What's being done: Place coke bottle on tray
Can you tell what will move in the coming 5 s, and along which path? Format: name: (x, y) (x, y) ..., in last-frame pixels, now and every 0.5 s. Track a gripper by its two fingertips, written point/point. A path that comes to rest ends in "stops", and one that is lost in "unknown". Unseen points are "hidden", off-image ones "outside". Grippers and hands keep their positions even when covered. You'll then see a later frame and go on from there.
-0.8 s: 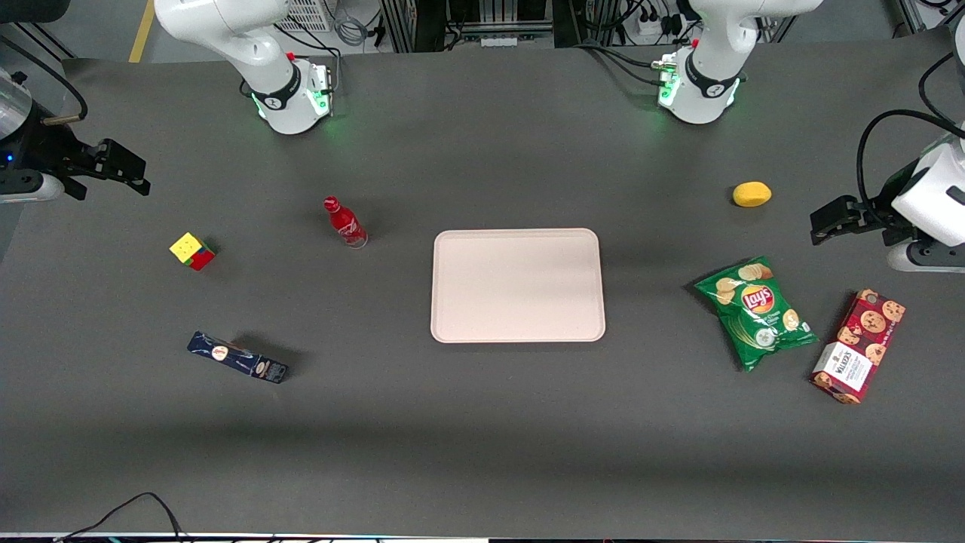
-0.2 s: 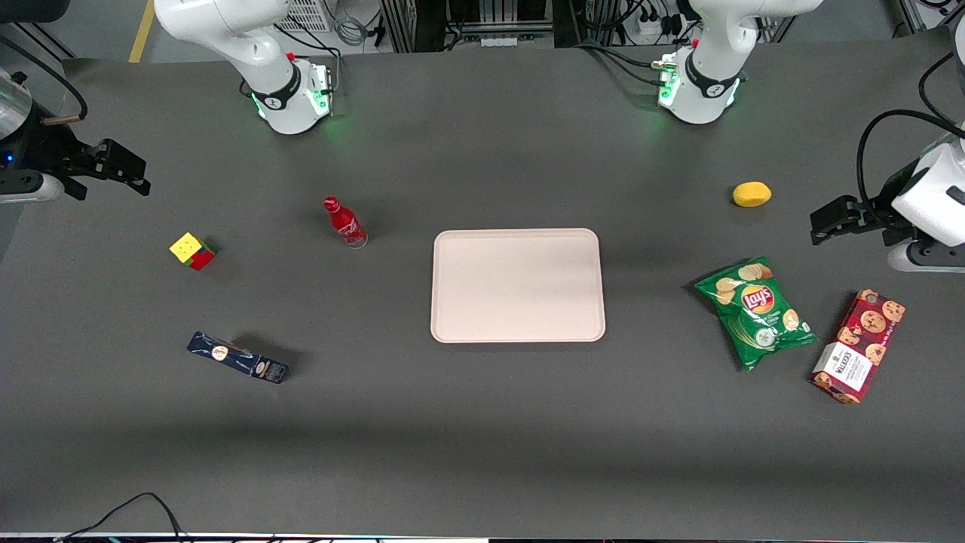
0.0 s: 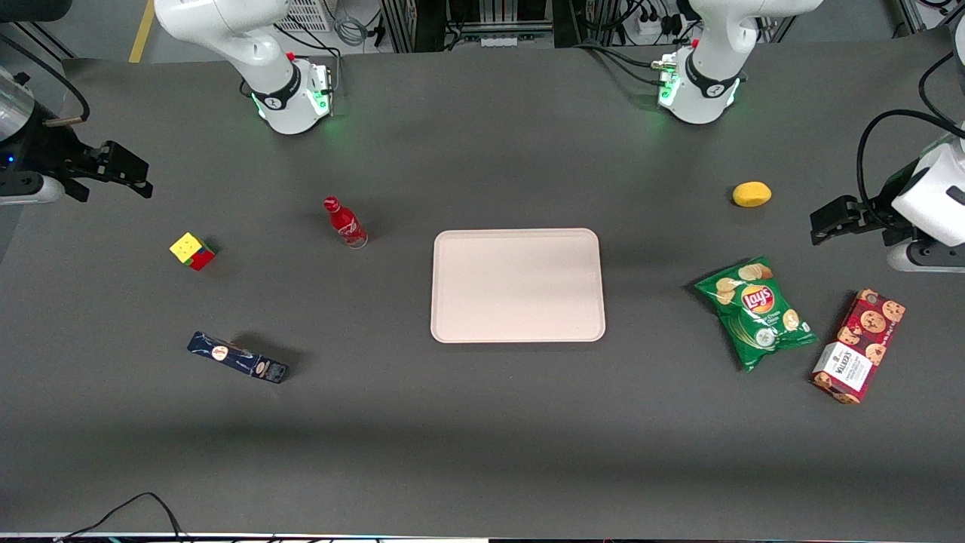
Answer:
red coke bottle: (345, 223) (345, 223) (345, 223) (345, 223) (345, 223) (345, 223) (345, 223) (345, 223) (344, 219) (342, 212) (339, 202)
gripper: (92, 197)/(150, 193) (182, 205)/(237, 198) (240, 206)/(292, 198) (278, 204)/(326, 197) (298, 204)/(342, 197) (305, 205)/(346, 198) (308, 208)/(349, 201) (317, 210)/(348, 205) (327, 210)/(342, 207) (328, 209)/(342, 206) (316, 184)/(331, 181)

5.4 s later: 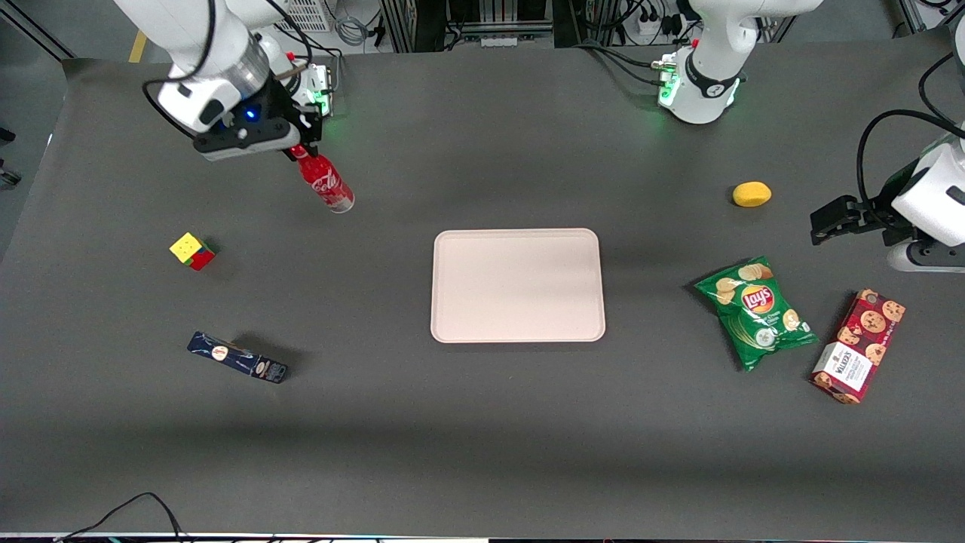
red coke bottle: (323, 180) (369, 192) (411, 211) (438, 251) (458, 275) (467, 282) stops
gripper: (295, 154)/(313, 151) (314, 156)/(333, 153) (395, 192)/(414, 192) (435, 232)/(453, 233) (444, 264)/(460, 265) (456, 270)/(471, 271) (456, 270)/(471, 272) (447, 271)/(478, 273) (419, 268)/(466, 274) (315, 246)/(366, 243) (188, 217)/(237, 216)

